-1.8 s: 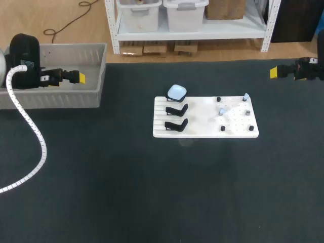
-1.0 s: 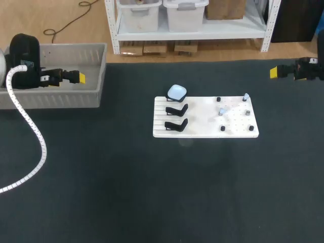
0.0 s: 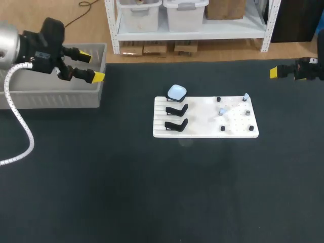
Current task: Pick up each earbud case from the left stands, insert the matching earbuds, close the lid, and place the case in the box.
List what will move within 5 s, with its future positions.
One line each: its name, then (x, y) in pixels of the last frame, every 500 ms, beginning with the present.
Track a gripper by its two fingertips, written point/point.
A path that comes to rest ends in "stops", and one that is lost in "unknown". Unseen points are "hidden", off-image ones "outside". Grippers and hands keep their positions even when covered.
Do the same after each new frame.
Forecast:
robot's left gripper: (89, 60)/(101, 76) (118, 62)/(120, 83) (138, 73)/(136, 92) (152, 79)/(150, 99) (160, 82)/(158, 100) (166, 82)/(164, 99) (170, 86)/(168, 98) (173, 87)/(172, 98) (175, 89)/(174, 97) (176, 90)/(175, 97) (176, 89)/(175, 93)

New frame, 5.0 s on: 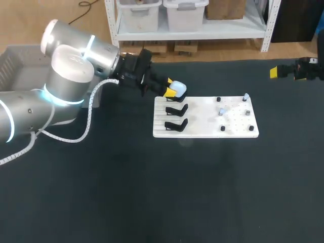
light blue earbud case: (177, 89) (169, 66) (166, 66) (164, 67) (165, 69) (169, 76) (170, 80) stops
robot's left gripper: (176, 89)/(175, 93) (169, 66)/(168, 71) (165, 65)/(165, 70) (163, 68)/(163, 73) (164, 68)/(164, 74) (169, 76)/(169, 81) (169, 80)/(169, 85) stops
robot's right gripper: (272, 75)/(294, 77) (272, 75)/(294, 77) (272, 75)/(294, 77) (272, 75)/(294, 77) (271, 76)/(293, 77) (248, 80)/(270, 78) (221, 87)/(244, 82) (204, 94)/(229, 87) (185, 94)/(210, 86) (174, 90)/(199, 82) (172, 87)/(196, 80)

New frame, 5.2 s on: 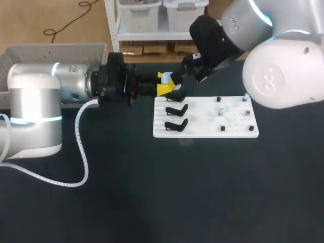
robot's right gripper: (173, 86)/(197, 80) (174, 82)/(199, 77) (178, 66)/(204, 60) (208, 71)/(235, 61) (231, 91)/(256, 78) (239, 100)/(262, 84) (244, 99)/(257, 89) (244, 99)/(254, 91) (244, 100)/(253, 93) (244, 101)/(252, 95) (244, 101)/(251, 96)

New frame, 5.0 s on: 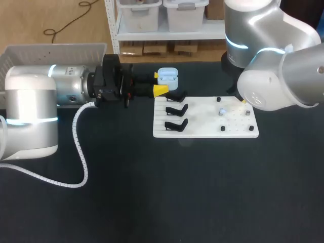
light blue earbud: hidden hidden (240, 90) (217, 84) (210, 83) (204, 82) (192, 77) (188, 74) (181, 75) (178, 76) (175, 77)
robot's right gripper: (244, 101)/(251, 96) (245, 98)/(249, 95) (242, 92)/(247, 89) (218, 91)/(224, 89) (207, 87)/(213, 85) (206, 86)/(213, 85) (190, 80)/(197, 80) (187, 77)/(194, 77) (179, 78)/(185, 79) (175, 78)/(182, 79) (174, 78)/(180, 79)

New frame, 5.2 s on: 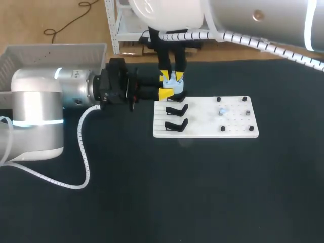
robot's right gripper: (172, 79)/(179, 80) (172, 78)/(178, 79) (173, 79)/(179, 80) (173, 80)/(179, 81) (173, 80)/(179, 82) (175, 81)/(181, 82) (163, 75)/(185, 78) (189, 73)/(218, 75) (225, 90)/(242, 92) (224, 103)/(237, 104) (221, 109)/(233, 110)

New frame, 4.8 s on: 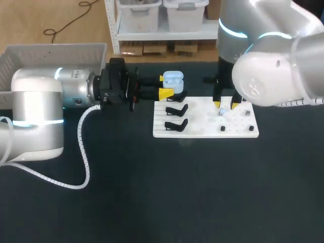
light blue earbud: (222, 111) (222, 111) (222, 111) (222, 111) (222, 112) (223, 110) (224, 105) (229, 89) (210, 77) (195, 75) (180, 72)
robot's right gripper: (221, 106)/(232, 107) (220, 110)/(232, 111) (219, 112)/(231, 112) (219, 112)/(229, 113) (221, 113)/(228, 114) (221, 113)/(226, 114) (223, 107)/(228, 107) (227, 91)/(233, 91) (208, 79)/(214, 79) (181, 75)/(187, 74) (173, 75)/(179, 74)

